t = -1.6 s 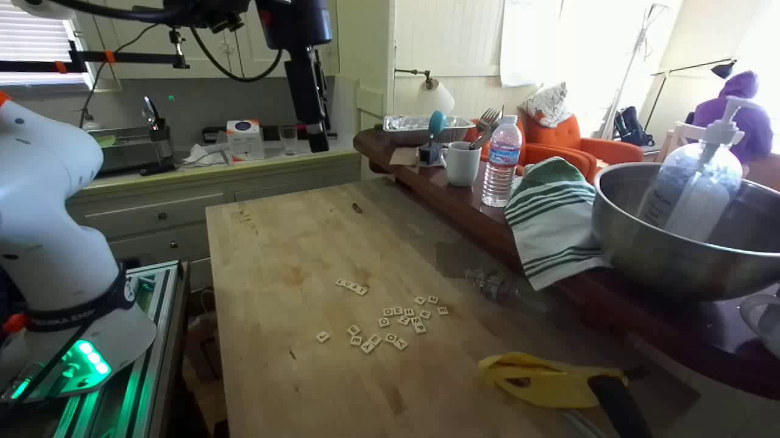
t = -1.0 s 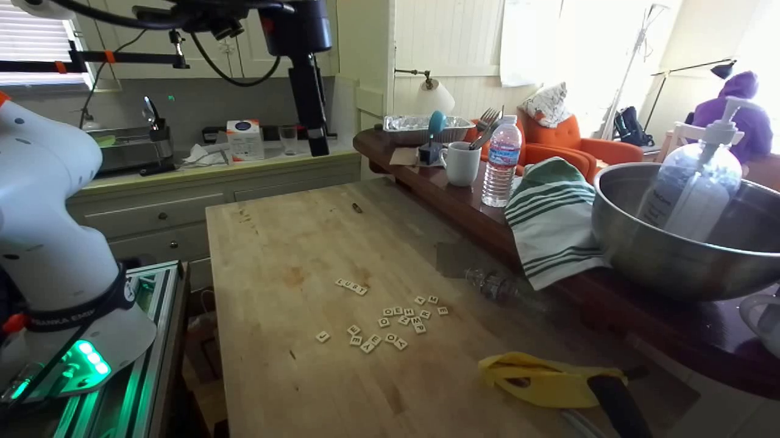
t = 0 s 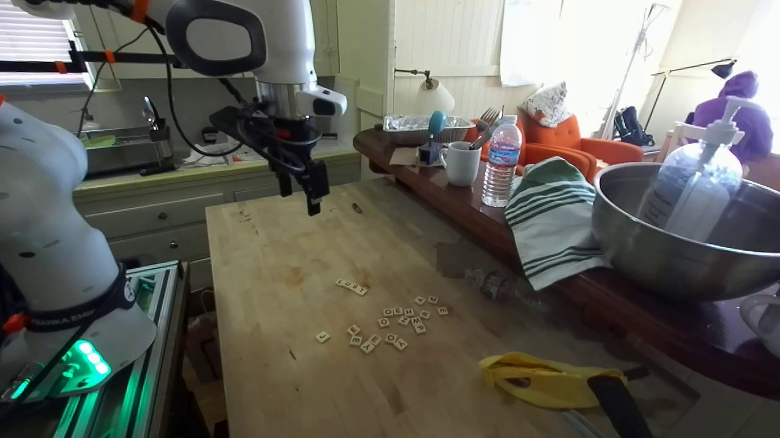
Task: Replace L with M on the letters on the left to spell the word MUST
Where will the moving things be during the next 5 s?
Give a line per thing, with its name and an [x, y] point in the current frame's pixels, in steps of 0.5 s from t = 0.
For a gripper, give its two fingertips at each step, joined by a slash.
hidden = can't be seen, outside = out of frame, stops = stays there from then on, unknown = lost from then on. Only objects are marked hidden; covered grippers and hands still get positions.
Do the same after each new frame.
letter tile L: [340, 282] [340, 282] [340, 282] [340, 282] [340, 282] [340, 282] [340, 282] [340, 282] [339, 284] [333, 292] [329, 310]
gripper: [314, 214]/[288, 197] [317, 232]/[290, 215] [321, 262]/[306, 254] [324, 270]/[324, 270] [329, 272]/[329, 271] [336, 272]/[336, 272] [337, 276]/[337, 276] [340, 278]/[340, 278] [341, 280]/[341, 280] [335, 287]/[334, 287] [330, 312]/[330, 312]

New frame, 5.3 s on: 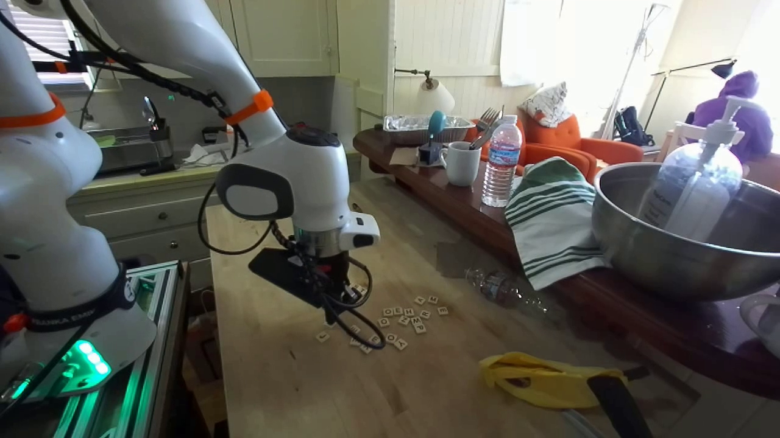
letter tile M: [433, 299] [433, 299] [433, 299] [433, 299] [433, 299] [433, 299] [433, 299] [432, 299] [431, 297] [422, 293] [404, 286]
gripper: [333, 319]/[333, 319] [372, 286]/[371, 286] [389, 275]/[389, 275] [408, 273]/[408, 273] [431, 280]/[431, 280] [441, 292]/[441, 292] [438, 301]/[438, 300] [438, 299]/[437, 298] [435, 295]/[435, 294] [425, 291]/[425, 291] [407, 284]/[407, 284]

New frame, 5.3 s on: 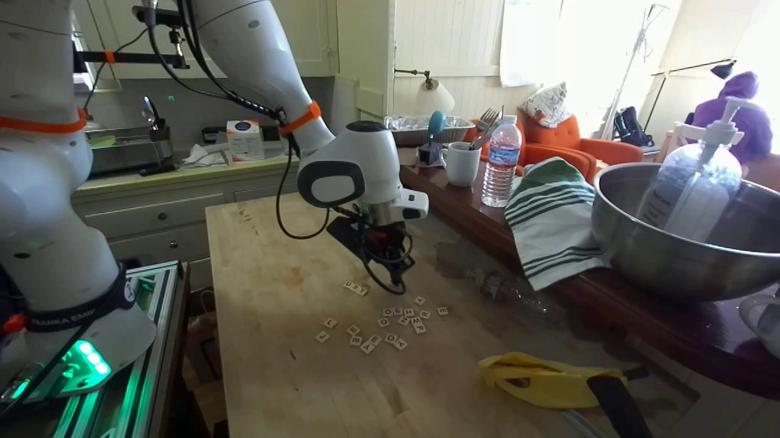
letter tile M: [395, 283] [382, 280] [370, 277] [360, 275] [360, 275] [360, 275] [359, 275] [359, 277] [358, 279] [353, 278] [350, 277]
gripper: [398, 282]/[397, 282] [381, 278]/[381, 278] [369, 277]/[369, 277] [362, 271]/[362, 271] [365, 259]/[364, 259] [366, 266]/[366, 266] [364, 275]/[364, 274] [364, 277]/[364, 277] [362, 277]/[362, 276] [357, 276]/[357, 276] [354, 276]/[354, 276]

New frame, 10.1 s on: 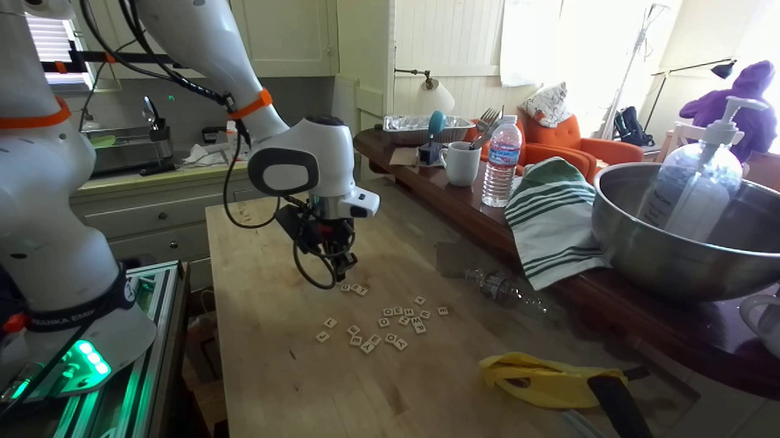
gripper: [341, 278]/[340, 278] [339, 280]/[339, 280] [340, 284]/[340, 283] [341, 284]/[340, 284] [344, 280]/[344, 280] [356, 271]/[356, 271] [359, 273]/[359, 273] [361, 279]/[361, 279] stops

